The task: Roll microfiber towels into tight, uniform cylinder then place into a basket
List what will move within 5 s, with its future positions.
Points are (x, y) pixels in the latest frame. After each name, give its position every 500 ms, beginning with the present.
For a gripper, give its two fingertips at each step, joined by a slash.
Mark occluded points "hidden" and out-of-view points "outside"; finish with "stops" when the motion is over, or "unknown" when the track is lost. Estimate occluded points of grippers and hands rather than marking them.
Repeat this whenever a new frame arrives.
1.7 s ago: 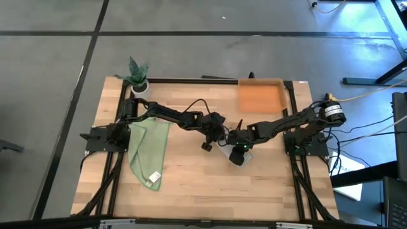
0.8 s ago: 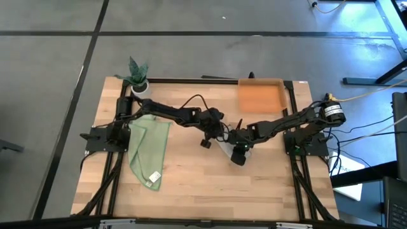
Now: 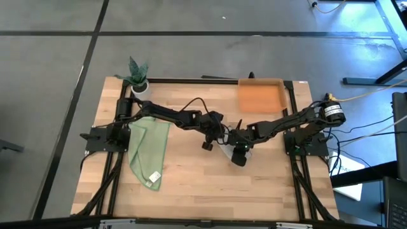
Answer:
robot's left gripper: (224, 137)/(224, 137) (225, 136)/(224, 138) (225, 128)/(224, 129) (220, 134)/(220, 134) (216, 144)/(216, 144) (216, 150)/(216, 150) (218, 146)/(218, 146) (216, 133)/(215, 133) (208, 128)/(208, 128) (205, 124)/(205, 124) (203, 125)/(203, 125)
robot's right gripper: (234, 155)/(234, 152) (234, 155)/(234, 152) (233, 155)/(234, 153) (234, 156)/(235, 153) (241, 155)/(241, 152) (240, 147)/(239, 144) (236, 147)/(236, 144) (241, 148)/(241, 145) (250, 145)/(251, 142) (249, 151)/(248, 148) (244, 153)/(242, 146)

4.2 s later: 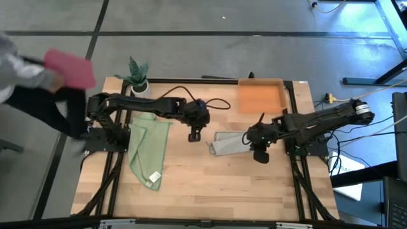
gray microfiber towel: (231, 143) (231, 143) (231, 143) (231, 142) (229, 141) (228, 148) (228, 151) (228, 151) (229, 149) (232, 146) (233, 145)
robot's left gripper: (205, 126)/(205, 127) (205, 124)/(205, 124) (203, 125)/(203, 125) (203, 125)/(203, 125) (203, 127)/(203, 127) (203, 127)/(203, 127) (203, 127)/(203, 127) (202, 135)/(201, 135) (202, 140)/(202, 140) (206, 141)/(205, 142) (216, 141)/(216, 141)
robot's right gripper: (250, 150)/(250, 147) (246, 151)/(245, 145) (243, 155)/(240, 148) (240, 152)/(238, 146) (237, 149)/(237, 148) (237, 158)/(237, 158) (236, 158)/(236, 158) (236, 153)/(236, 153) (236, 149)/(236, 149) (241, 145)/(241, 144) (240, 144)/(241, 144)

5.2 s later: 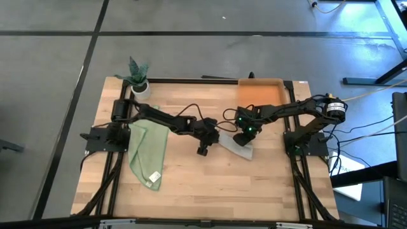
robot's right gripper: (241, 144)/(241, 144) (240, 144)/(241, 144) (240, 147)/(241, 146) (236, 142)/(239, 141) (237, 152)/(238, 148) (242, 154)/(244, 150) (241, 155)/(244, 148) (243, 153)/(248, 147) (245, 148)/(250, 142) (241, 154)/(246, 147) (239, 158)/(244, 151)

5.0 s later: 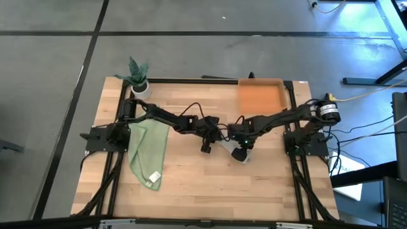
gray microfiber towel: (232, 147) (232, 147) (232, 147) (232, 146) (235, 131) (236, 114) (247, 92) (257, 87) (265, 87) (261, 89) (254, 93)
robot's left gripper: (220, 139)/(220, 140) (220, 139)/(220, 140) (222, 139)/(221, 139) (215, 132)/(215, 133) (205, 127)/(205, 128) (204, 117)/(204, 118) stops
robot's right gripper: (239, 158)/(244, 151) (238, 159)/(243, 152) (240, 156)/(241, 154) (241, 154)/(242, 153) (244, 139)/(244, 138) (245, 121)/(246, 120) (257, 95)/(257, 94) (270, 87)/(271, 86) (274, 90)/(275, 89) (269, 90)/(270, 89) (258, 97)/(258, 96)

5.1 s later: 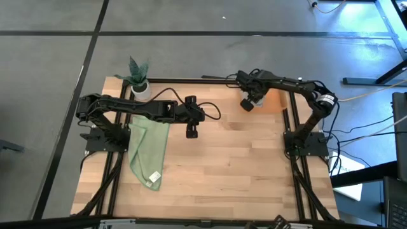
gray microfiber towel: (252, 94) (250, 95) (248, 95) (246, 95) (245, 95) (245, 96) (245, 97) stops
robot's right gripper: (255, 98)/(256, 98) (246, 103)/(247, 102) (244, 106)/(247, 102) (244, 93)/(248, 89) (249, 93)/(254, 89) (240, 99)/(244, 95) (241, 97)/(245, 94) (243, 106)/(247, 103) (241, 108)/(245, 105) (236, 91)/(241, 88) (235, 96)/(239, 92)

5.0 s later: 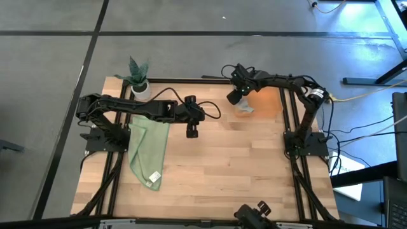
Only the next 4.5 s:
robot's left gripper: (203, 117)/(203, 117) (203, 117)/(203, 117) (203, 117)/(203, 117) (203, 117)/(203, 117) (203, 115)/(203, 116) (193, 112)/(193, 113) (186, 115)/(186, 116) stops
robot's right gripper: (235, 96)/(239, 92) (238, 91)/(242, 88) (243, 111)/(248, 108) (241, 112)/(245, 109) (239, 92)/(243, 89) (236, 98)/(240, 94) (240, 98)/(245, 96) (239, 105)/(244, 103) (239, 103)/(244, 100) (245, 99)/(250, 96)

